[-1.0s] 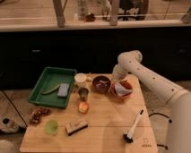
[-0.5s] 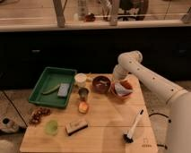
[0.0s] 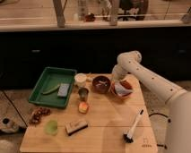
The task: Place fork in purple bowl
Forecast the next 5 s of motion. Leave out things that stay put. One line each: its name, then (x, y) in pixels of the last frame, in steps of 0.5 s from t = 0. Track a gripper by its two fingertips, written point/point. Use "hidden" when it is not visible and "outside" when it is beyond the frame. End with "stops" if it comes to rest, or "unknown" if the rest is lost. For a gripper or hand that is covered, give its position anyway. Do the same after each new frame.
metal fork: (106, 83) (102, 82) (99, 82) (98, 81) (101, 85) stops
robot's right gripper: (112, 83)/(112, 82) (108, 82)/(108, 81) (106, 84)/(104, 77) (108, 88)/(102, 72) (108, 88)/(102, 72) (109, 87)/(103, 72) (110, 87)/(104, 72) stops

